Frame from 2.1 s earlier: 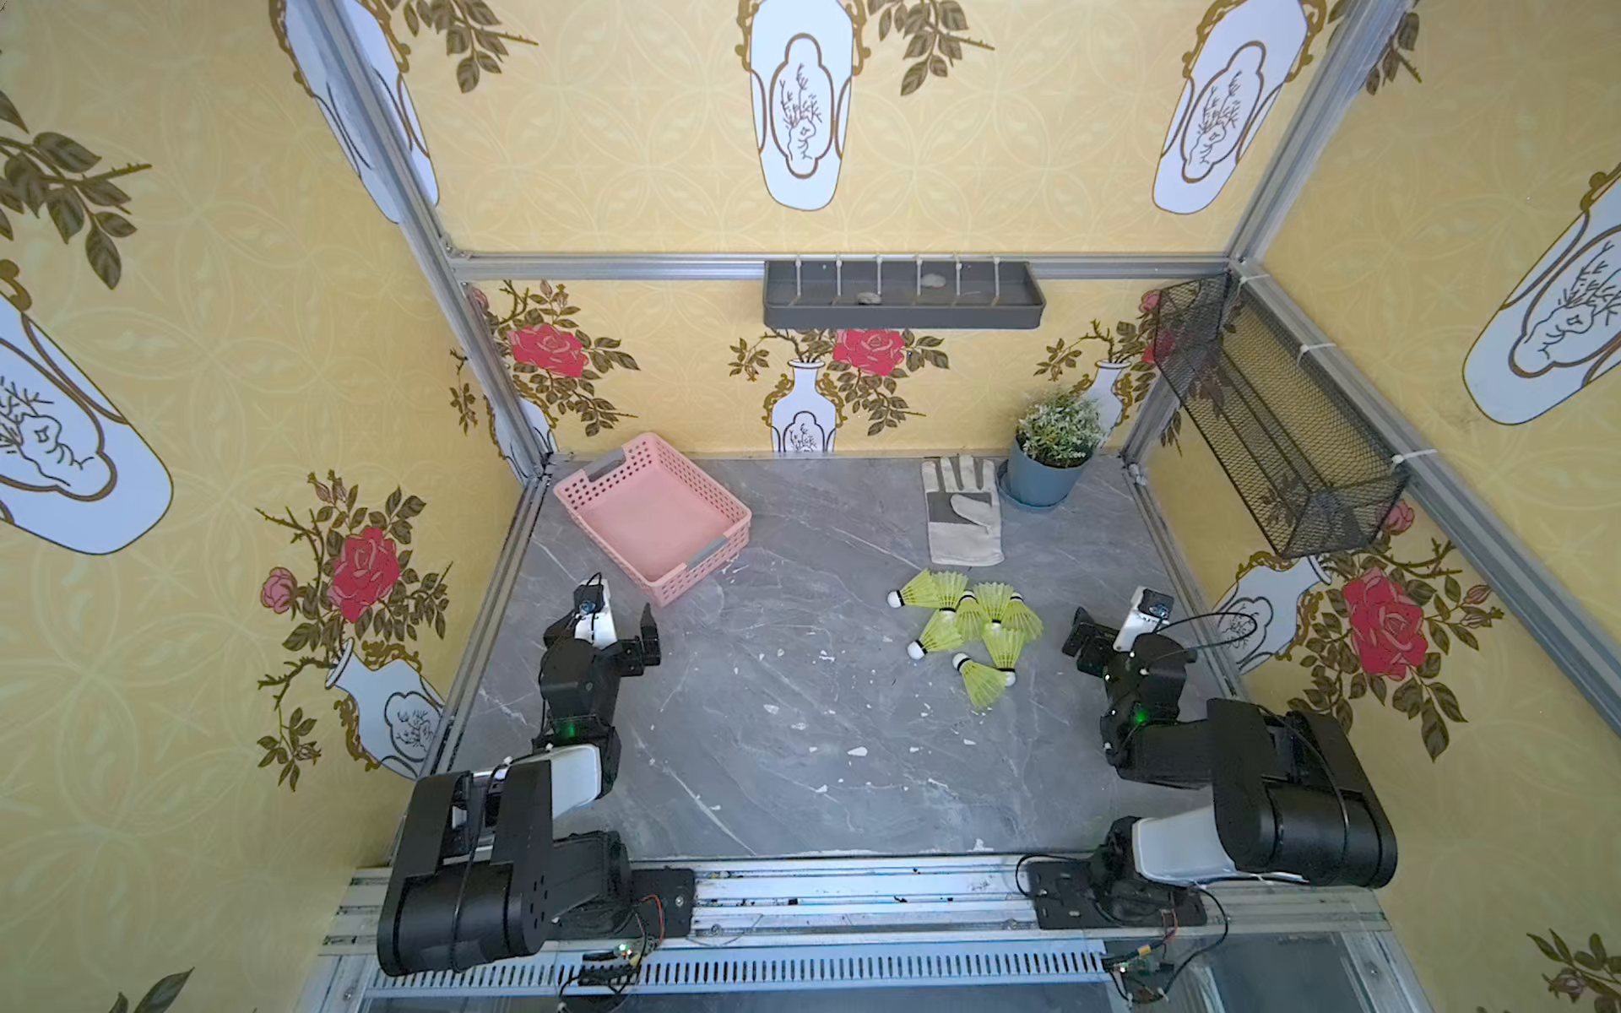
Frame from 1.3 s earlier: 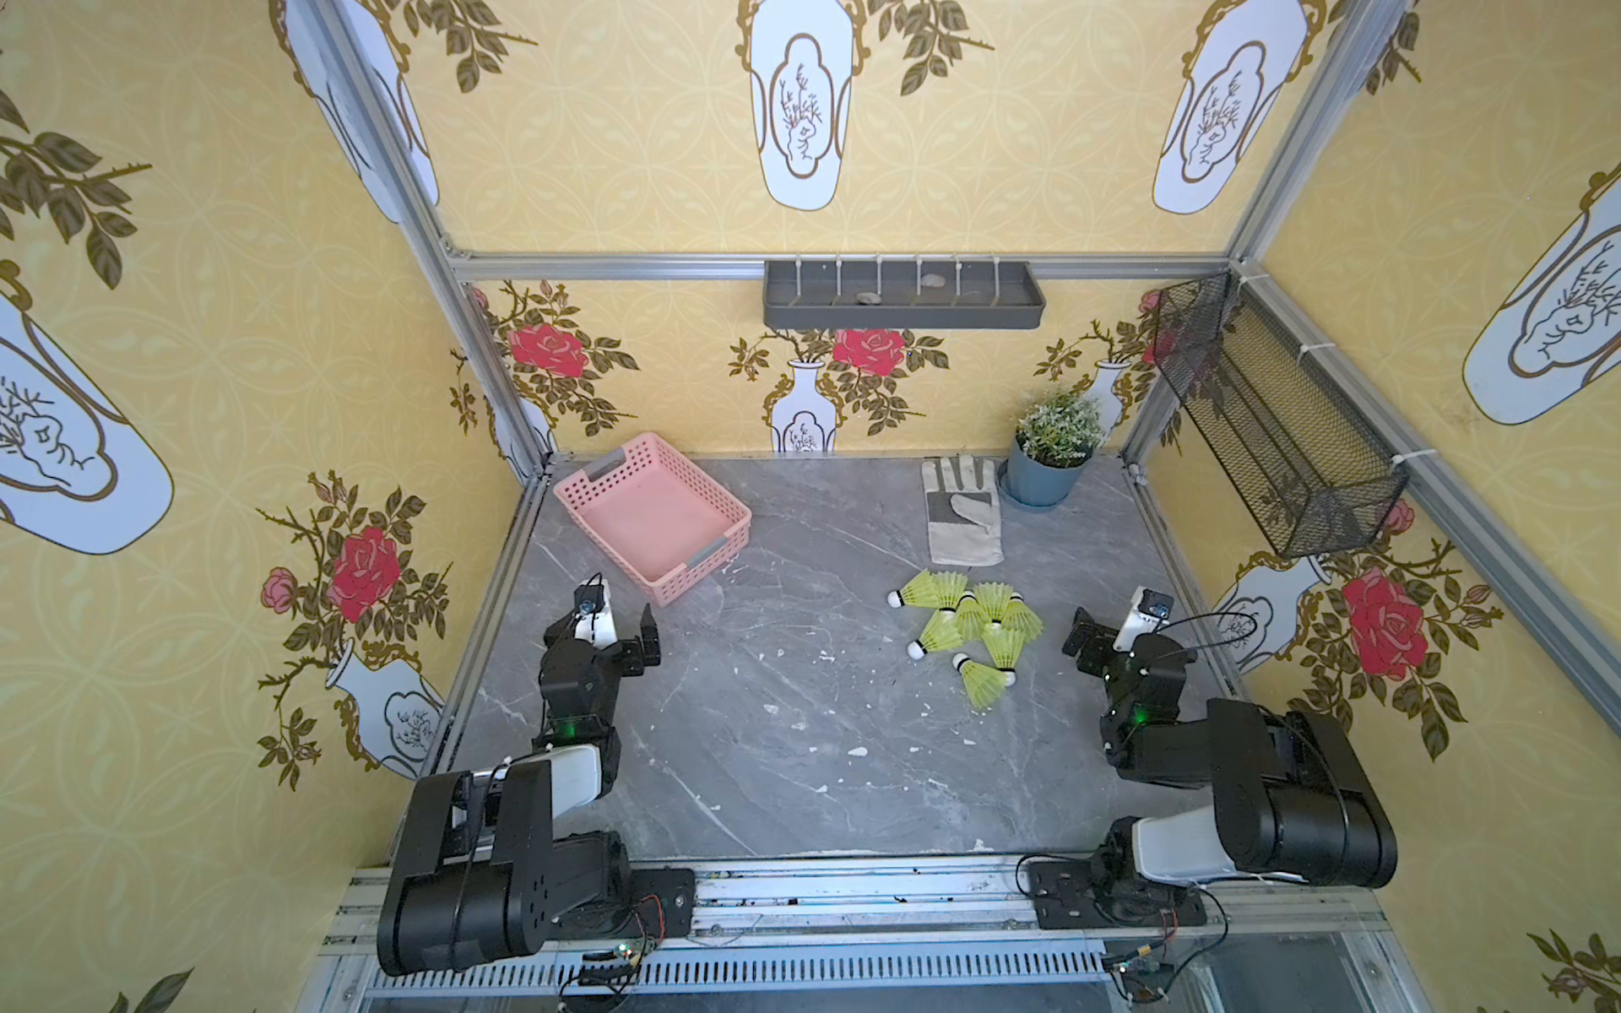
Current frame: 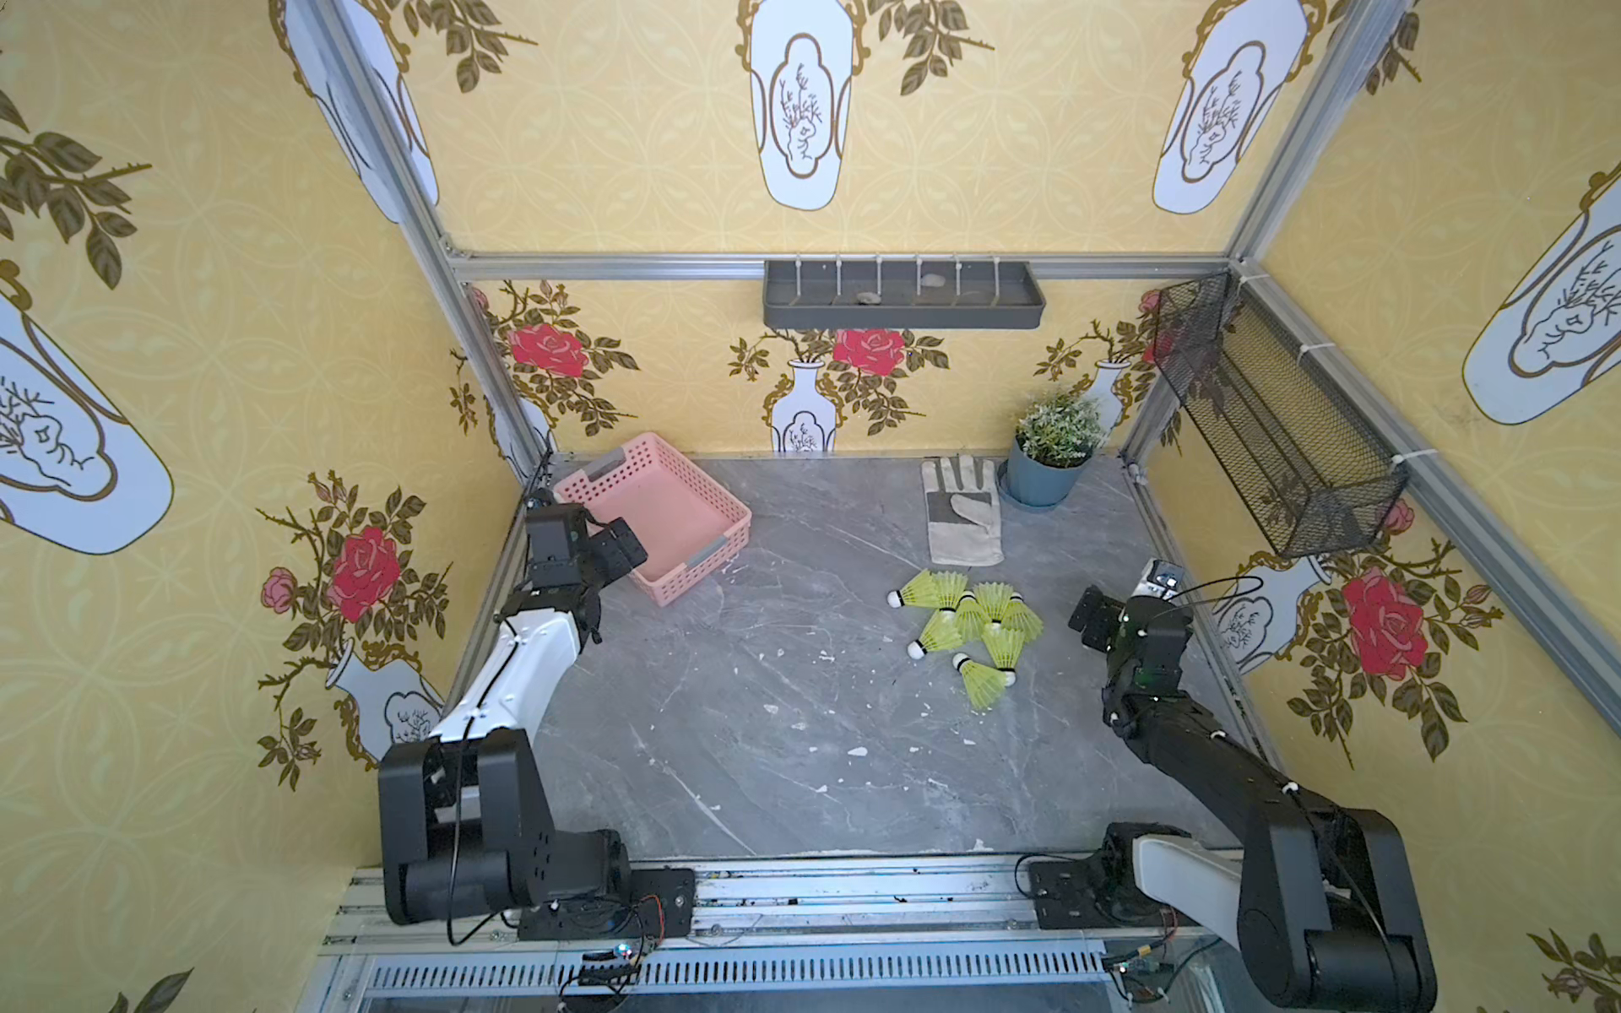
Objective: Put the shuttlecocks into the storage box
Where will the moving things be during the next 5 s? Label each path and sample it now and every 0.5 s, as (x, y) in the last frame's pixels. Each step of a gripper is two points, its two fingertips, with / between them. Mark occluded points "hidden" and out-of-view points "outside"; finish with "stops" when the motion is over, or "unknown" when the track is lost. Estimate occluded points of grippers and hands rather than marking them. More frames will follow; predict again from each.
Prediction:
pink storage basket: (651, 517) (651, 517) (651, 517) (685, 536) (734, 573) (788, 615) stops
robot's left gripper: (571, 565)/(625, 533) (595, 562)/(626, 539) (607, 566)/(629, 549) (626, 569)/(630, 566) (673, 604)/(677, 602) (714, 643)/(718, 642) (723, 666)/(734, 661) (722, 650)/(733, 646) (719, 634)/(741, 628) (696, 628)/(722, 622) (693, 631)/(720, 625)
robot's right gripper: (1093, 590)/(1157, 614) (1086, 574)/(1149, 598) (1062, 573)/(1124, 592) (1048, 580)/(1110, 596) (1038, 586)/(1101, 601) (1019, 599)/(1080, 613) (977, 619)/(1037, 630) (927, 632)/(985, 645) (910, 635)/(960, 661) (916, 631)/(949, 656) (920, 627)/(944, 645)

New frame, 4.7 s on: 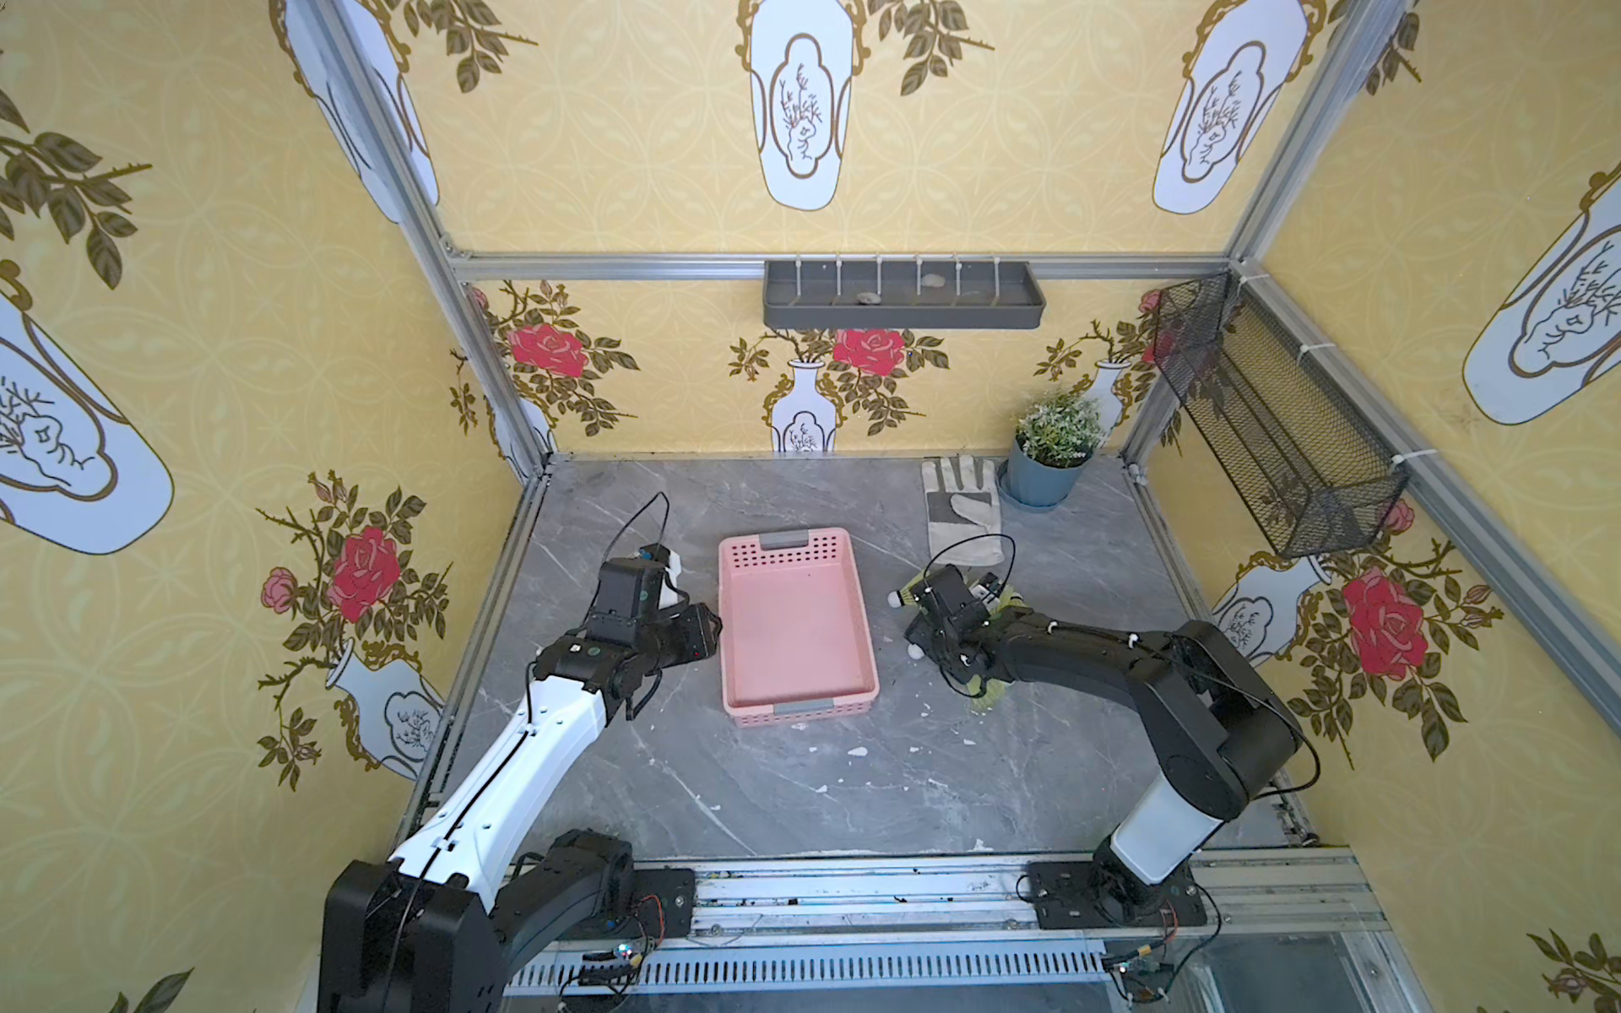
yellow shuttlecock: (937, 636) (927, 638) hidden (884, 585) (855, 591) (838, 597) stops
robot's left gripper: (694, 630)/(721, 624) (693, 632)/(720, 626) (704, 619)/(730, 616) (748, 580)/(769, 585) (792, 566)/(808, 581) (808, 566)/(823, 584) (821, 579)/(832, 592) (825, 589)/(832, 598) (817, 591)/(818, 592) (810, 583)/(828, 602) (817, 601)/(826, 611)
robot's right gripper: (919, 626)/(951, 652) (911, 628)/(933, 641) (915, 624)/(929, 628) (877, 586)/(888, 583) (838, 591)/(846, 584) (827, 602)/(834, 593) stops

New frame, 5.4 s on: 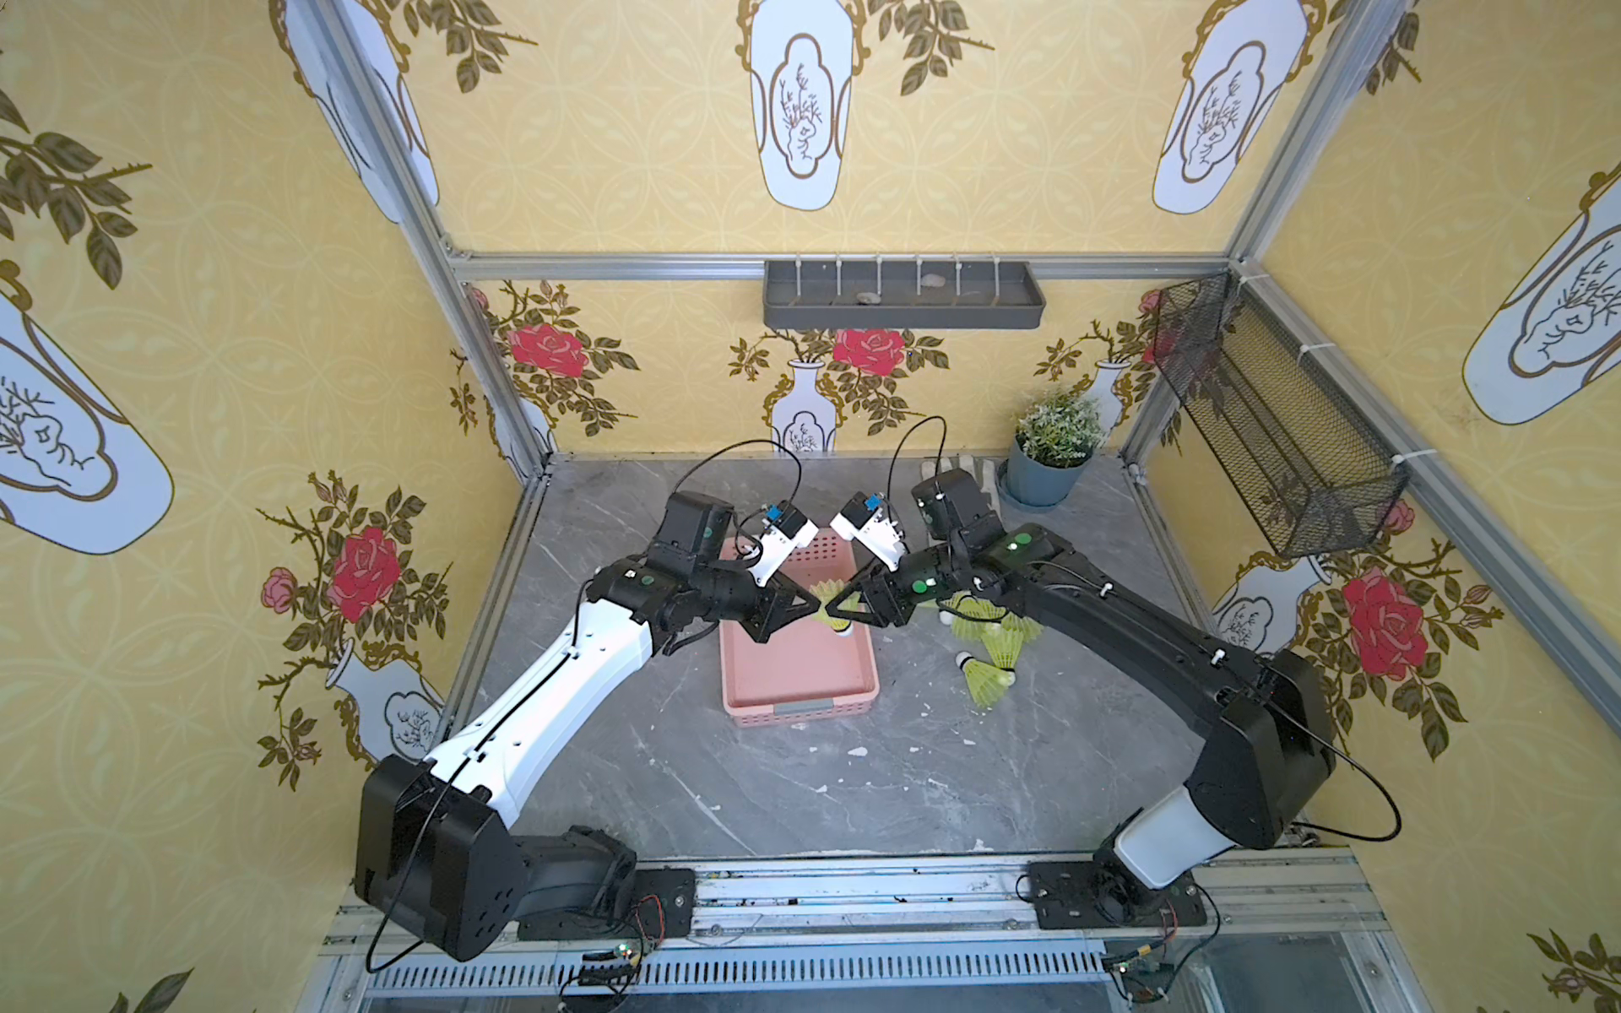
yellow shuttlecock: (831, 603) (807, 588) (801, 579) (807, 569) stops
robot's left gripper: (816, 604)/(818, 605) (796, 584)/(797, 584) (795, 570)/(796, 569) (804, 558)/(804, 557) (812, 558)/(812, 558) (806, 562)/(823, 550) (784, 544)/(817, 529) (744, 542)/(788, 536) (697, 591)/(745, 593) (693, 606)/(741, 608) (694, 605)/(741, 608)
robot's right gripper: (829, 609)/(839, 595) (882, 577)/(914, 563) (904, 575)/(943, 570) (911, 571)/(951, 569) (913, 572)/(953, 570) (911, 574)/(952, 574) (921, 576)/(961, 583) (922, 591)/(961, 606) (896, 595)/(929, 615) (904, 584)/(928, 610) (899, 578)/(925, 606)

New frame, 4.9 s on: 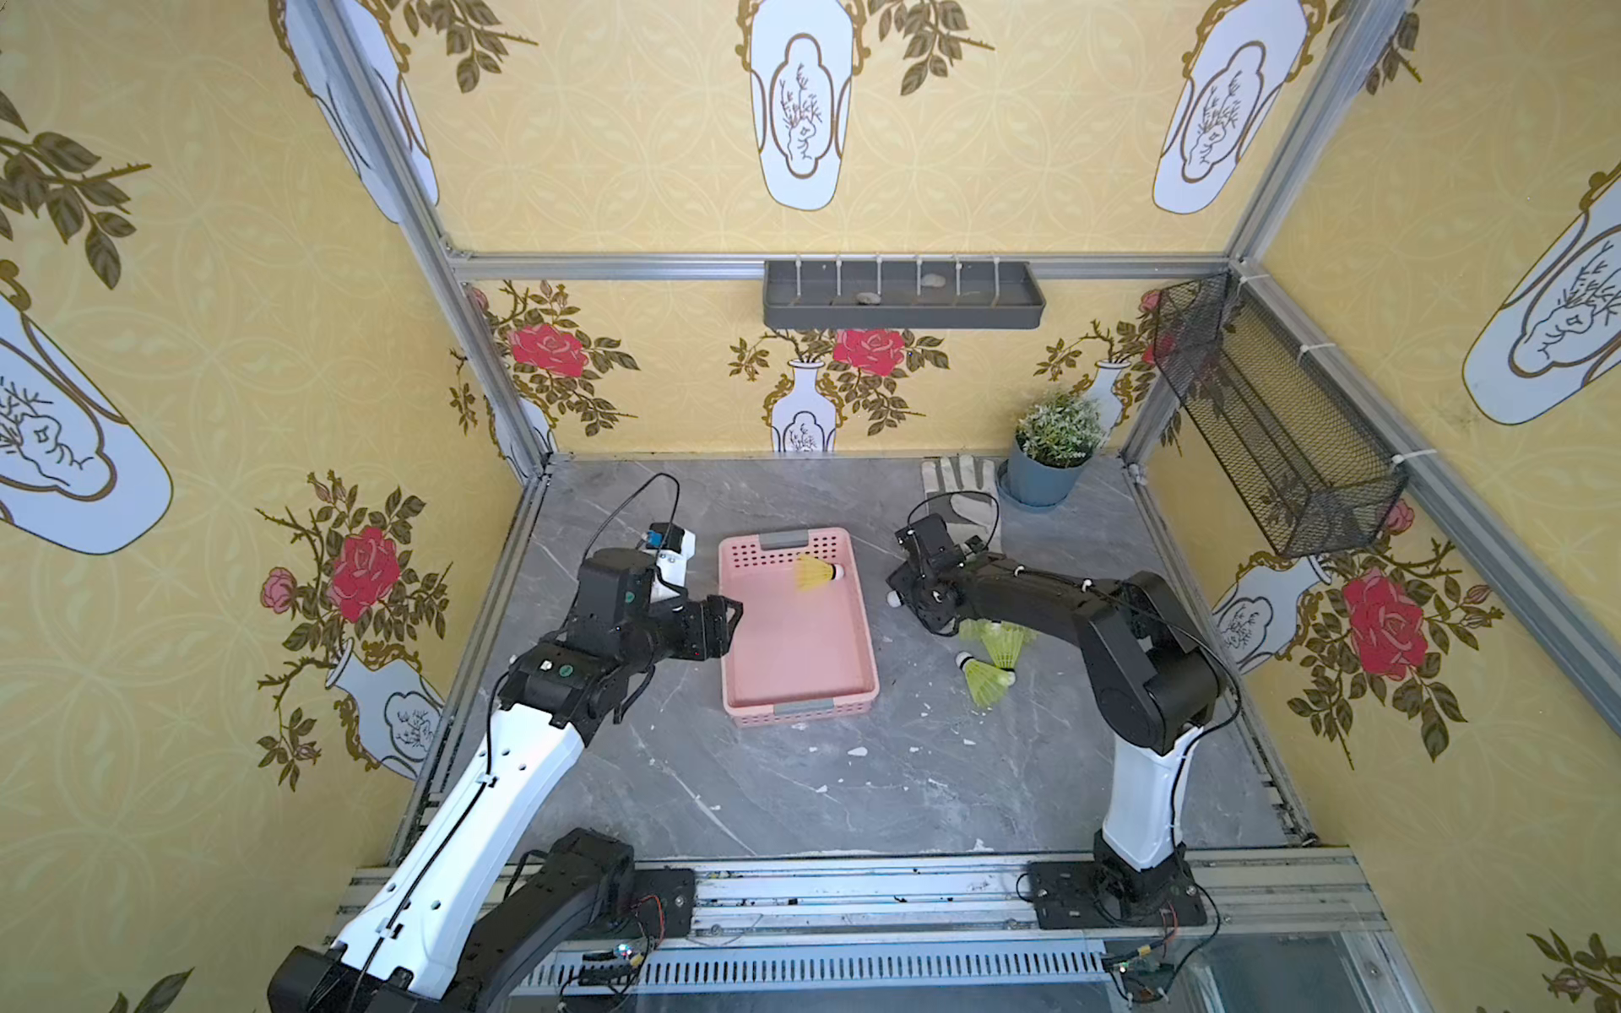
yellow shuttlecock: (917, 593) (917, 593) (900, 588) (875, 570) (847, 581) (842, 589) (838, 596) (835, 598) (832, 596) (810, 577) (769, 572)
robot's left gripper: (694, 605)/(741, 608) (693, 605)/(740, 608) (696, 605)/(742, 609) (753, 589)/(792, 601) (801, 560)/(828, 584) (811, 575)/(826, 591) (804, 573)/(825, 595) (812, 584)/(823, 596) (814, 592)/(815, 593) (796, 570)/(797, 571) (767, 561)/(769, 561)
robot's right gripper: (901, 579)/(927, 608) (902, 587)/(916, 601) (895, 589)/(904, 593) (869, 573)/(877, 572) (840, 590)/(846, 586) (834, 603)/(839, 597) (831, 608)/(835, 603) (830, 612)/(834, 606) (832, 614)/(841, 603) (875, 583)/(909, 568) (911, 571)/(952, 566)

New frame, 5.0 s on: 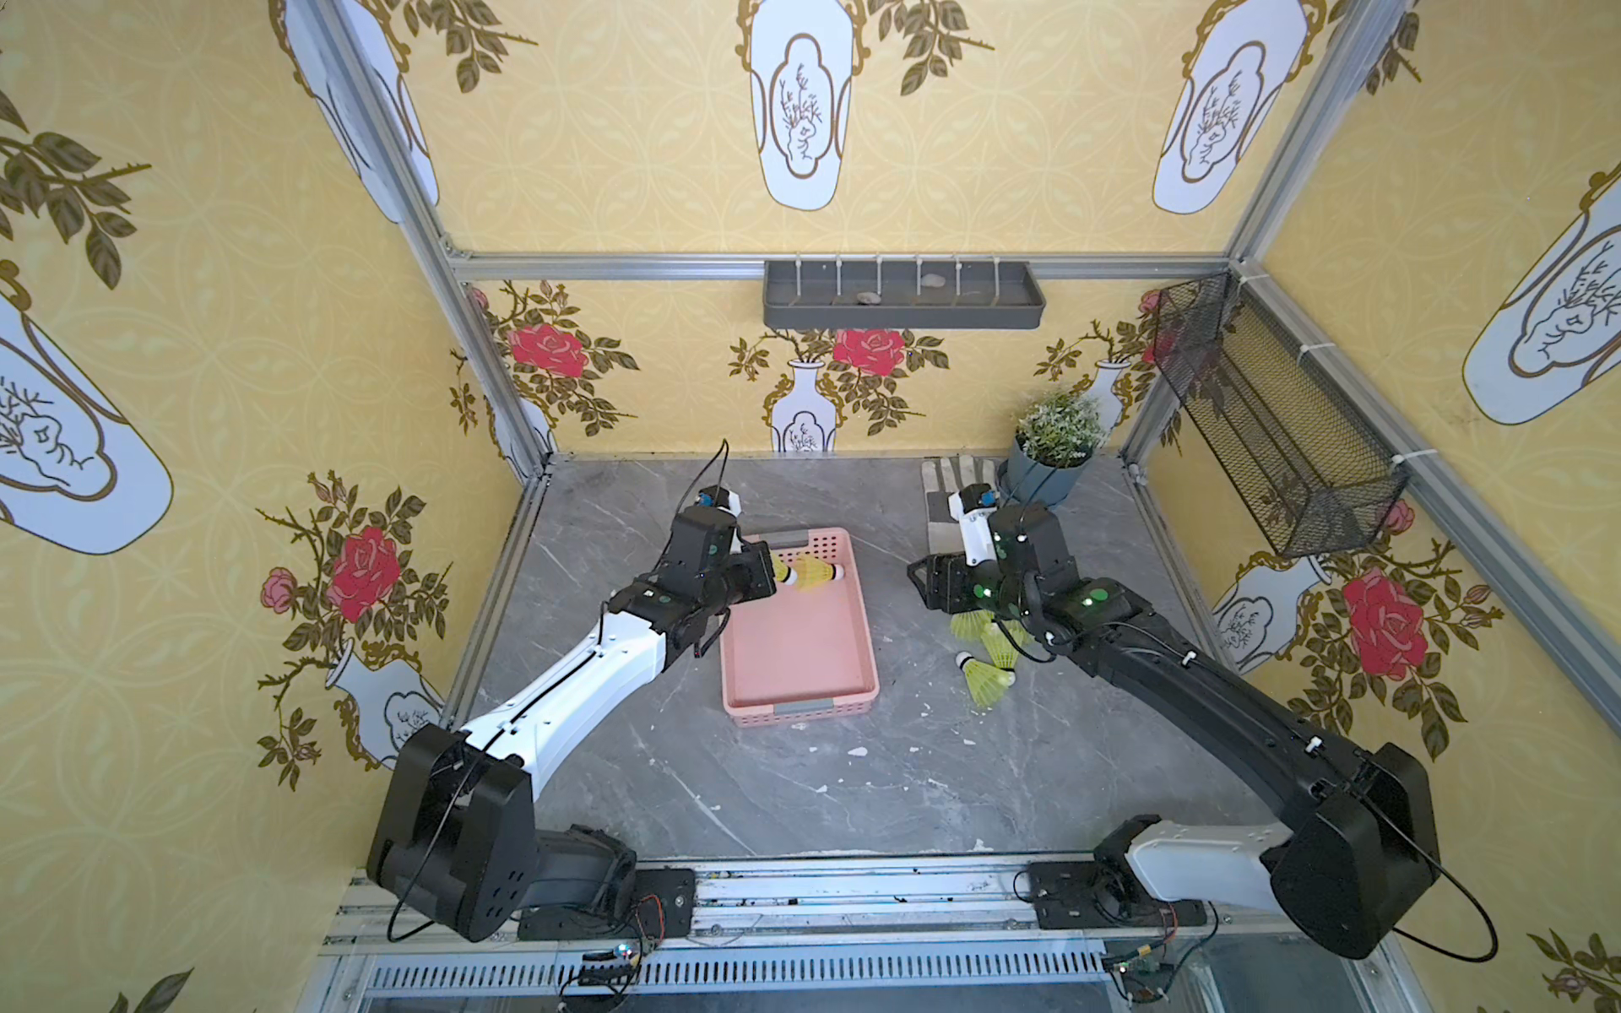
robot's left gripper: (769, 561)/(769, 560) (769, 564)/(770, 563) (772, 559)/(774, 559) (775, 561)/(776, 561) (773, 565)/(781, 561) (763, 566)/(787, 554) (751, 555)/(786, 541) (732, 532)/(777, 522) (694, 567)/(742, 565) (692, 587)/(740, 591) (686, 584)/(735, 590)
robot's right gripper: (909, 570)/(951, 565) (922, 574)/(964, 573) (926, 577)/(969, 578) (928, 578)/(969, 578) (928, 580)/(970, 580) (928, 580)/(970, 580) (932, 581)/(974, 583) (957, 595)/(1002, 603) (963, 640)/(1010, 651) (958, 658)/(1008, 667) (921, 666)/(969, 671)

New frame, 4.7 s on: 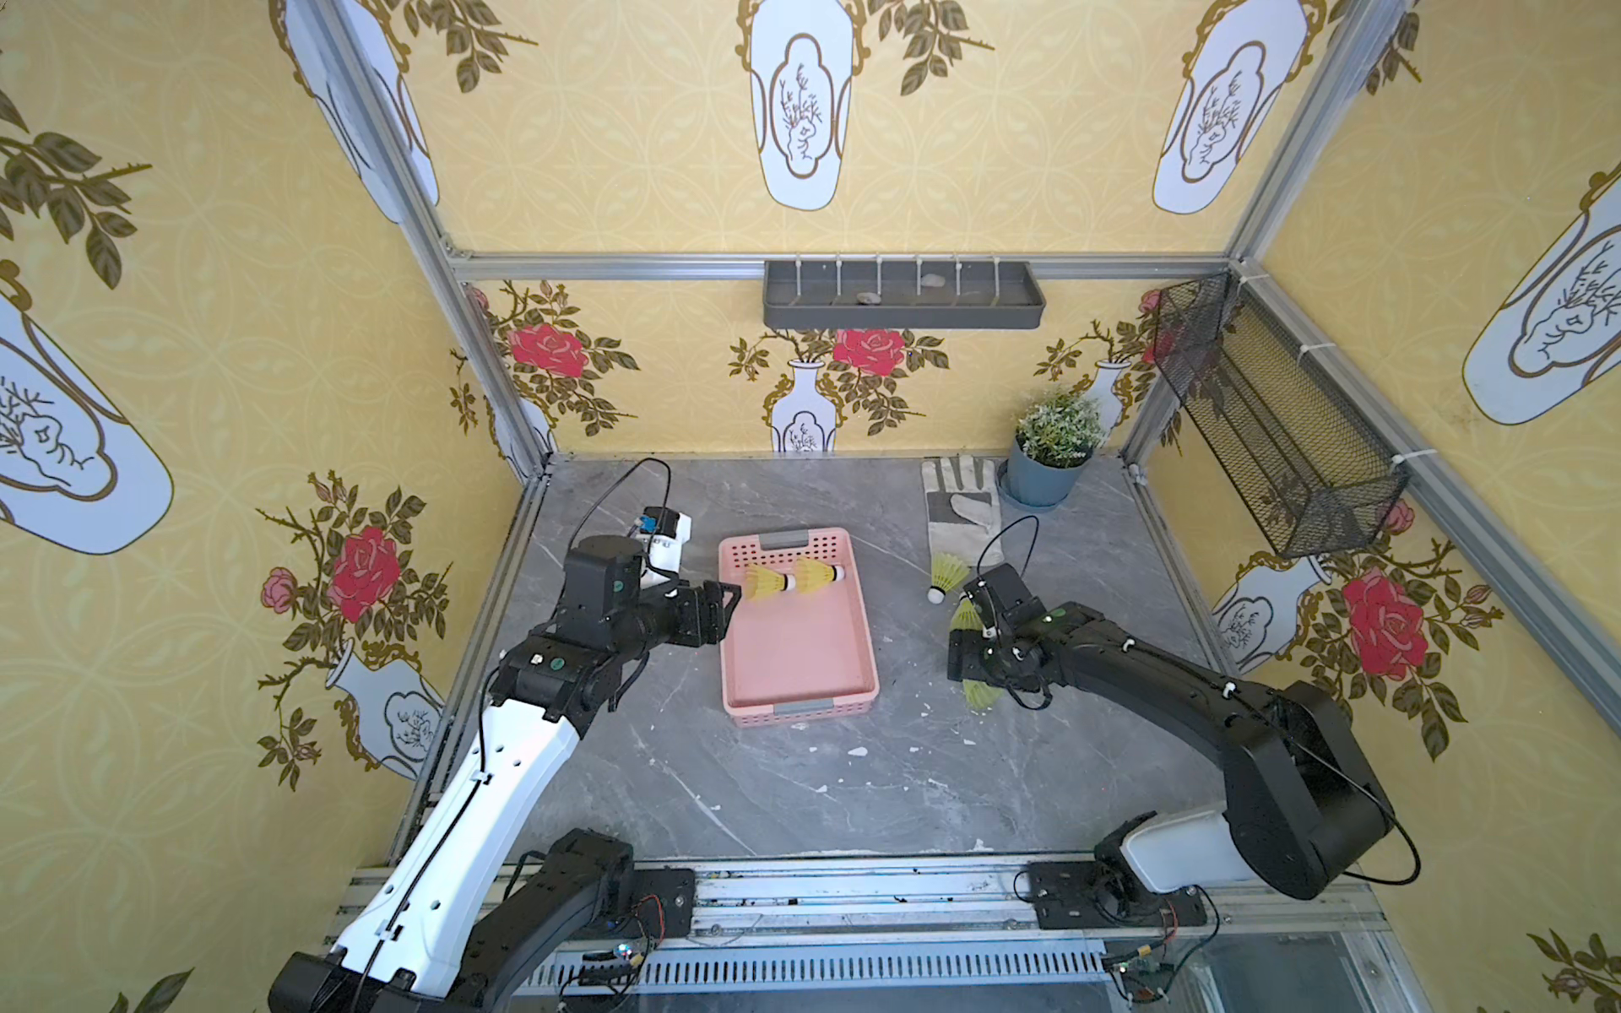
yellow shuttlecock: (975, 679) (935, 657) (908, 630) (906, 600) (916, 595) (917, 595) (915, 594) (900, 590) (872, 585) (859, 586) (847, 587)
robot's left gripper: (690, 586)/(738, 591) (685, 584)/(734, 589) (683, 583)/(732, 589) (682, 584)/(732, 589) (682, 584)/(732, 589) (682, 584)/(732, 589) (682, 584)/(732, 589) (698, 585)/(745, 592) (770, 569)/(803, 584) (799, 560)/(825, 585) (818, 573)/(835, 593)
robot's right gripper: (950, 664)/(1000, 671) (906, 657)/(952, 662) (885, 621)/(924, 630) (885, 592)/(922, 598) (923, 614)/(951, 611) (920, 612)/(943, 606) (919, 617)/(937, 610) (913, 615)/(924, 609) (867, 599)/(877, 592) (850, 611)/(858, 602) (847, 618)/(855, 608)

